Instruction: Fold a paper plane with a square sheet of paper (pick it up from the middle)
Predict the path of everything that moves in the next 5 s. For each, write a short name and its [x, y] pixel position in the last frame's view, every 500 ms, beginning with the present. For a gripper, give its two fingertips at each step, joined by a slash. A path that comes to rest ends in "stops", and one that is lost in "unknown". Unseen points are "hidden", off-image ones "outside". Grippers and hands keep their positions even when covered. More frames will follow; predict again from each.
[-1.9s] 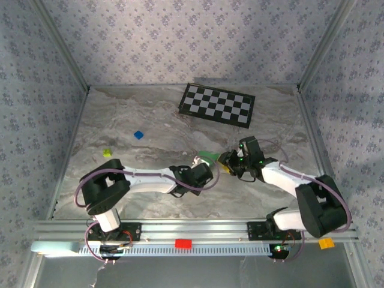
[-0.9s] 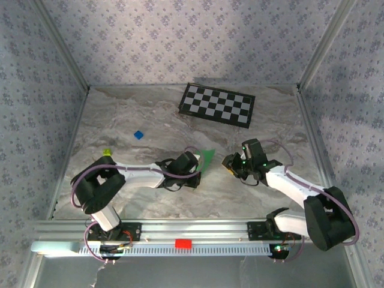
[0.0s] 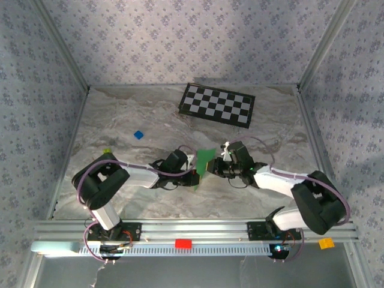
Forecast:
robot's left gripper: [199, 181]/[199, 181] [199, 180]/[199, 180] [198, 180]/[198, 180] [198, 180]/[198, 180] [198, 180]/[198, 180] [198, 180]/[198, 180] [198, 180]/[198, 180] [196, 182]/[196, 182] [196, 183]/[196, 183] [195, 185]/[195, 185] [194, 187]/[194, 187]
robot's right gripper: [206, 168]/[209, 168] [202, 168]/[202, 168] [202, 167]/[203, 167] stops

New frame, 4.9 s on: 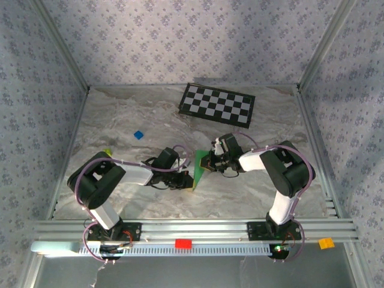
robot's left gripper: [194, 187]/[194, 187] [193, 189]/[193, 189] [193, 190]/[193, 190] [192, 191]/[192, 191] [189, 186]/[191, 186] [199, 174]/[200, 174] [203, 176]/[203, 176] [199, 181]/[199, 181] [195, 188]/[195, 188] [191, 192]/[191, 192] [201, 172]/[201, 172]

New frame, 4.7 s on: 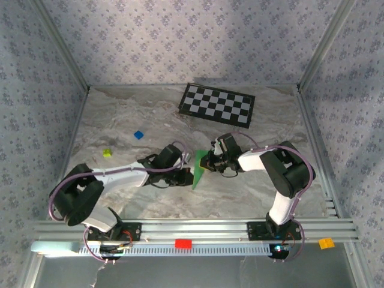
robot's left gripper: [193, 182]/[193, 182] [201, 174]/[201, 174] [198, 175]/[198, 175] [198, 176]/[198, 176] [198, 177]/[198, 177] [198, 177]/[198, 177] [198, 177]/[198, 177] [198, 177]/[198, 177] [198, 177]/[198, 177] [198, 177]/[198, 177] [199, 174]/[199, 174]
robot's right gripper: [200, 166]/[200, 166] [200, 166]/[200, 166] [200, 165]/[201, 165] [204, 163]/[205, 163] [202, 168]/[203, 168] [212, 157]/[212, 158] [215, 148]/[216, 149] [212, 156]/[213, 157] [218, 146]/[220, 147] [205, 159]/[206, 159] [206, 160]/[207, 160]

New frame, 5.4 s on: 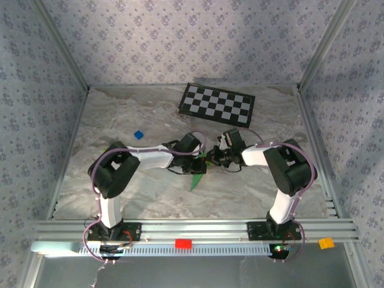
robot's left gripper: [205, 172]/[205, 172] [199, 178]/[199, 178] [187, 189]/[188, 189] [200, 175]/[201, 175] [194, 188]/[195, 188] [197, 178]/[197, 178] [201, 172]/[201, 172] [206, 170]/[206, 170] stops
robot's right gripper: [206, 160]/[206, 160] [206, 160]/[206, 160] [206, 160]/[206, 160] [206, 160]/[206, 160] [206, 160]/[206, 160] [206, 160]/[206, 160] [206, 160]/[206, 160] [206, 160]/[206, 160] [209, 159]/[210, 159] [208, 161]/[208, 161] [219, 149]/[221, 150]

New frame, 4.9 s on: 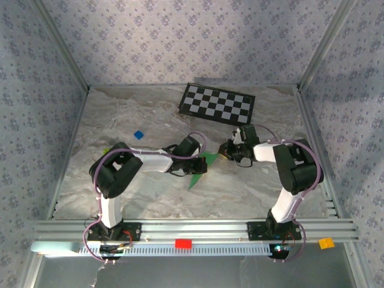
green folded paper: [202, 166] [202, 171] [201, 171] [201, 171] [201, 171] [202, 171] [204, 171] [198, 167] [184, 163] [180, 168] [180, 169]
robot's left gripper: [206, 171]/[206, 171] [205, 175]/[207, 175] [190, 166]/[194, 165] [189, 178]/[192, 177] [191, 180]/[194, 179] [194, 180]/[197, 179] [198, 179]/[201, 179] [199, 180]/[199, 180] [180, 166]/[181, 166] [176, 174]/[176, 174] [176, 174]/[178, 174]
robot's right gripper: [218, 152]/[219, 153] [219, 158]/[221, 159] [214, 166]/[217, 168] [210, 170]/[213, 172] [207, 173]/[210, 175] [207, 174]/[210, 175] [207, 176]/[209, 176] [207, 175]/[209, 176] [210, 172]/[212, 173] [207, 170]/[210, 172] [207, 169]/[211, 171]

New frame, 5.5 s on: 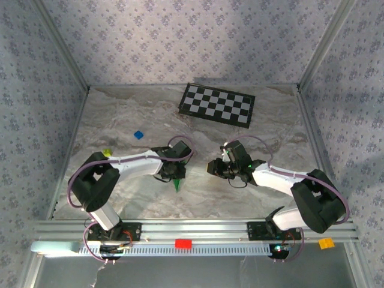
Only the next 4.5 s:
green folded paper: [181, 169] [182, 169] [185, 168] [188, 167] stops
robot's left gripper: [176, 174]/[179, 174] [177, 175]/[180, 175] [177, 175]/[182, 175] [179, 172]/[186, 172] stops
robot's right gripper: [207, 169]/[211, 171] [208, 169]/[211, 170] [208, 169]/[212, 170] [219, 166]/[223, 168] [222, 166]/[226, 168] [223, 166]/[226, 168] [224, 167]/[228, 169] stops

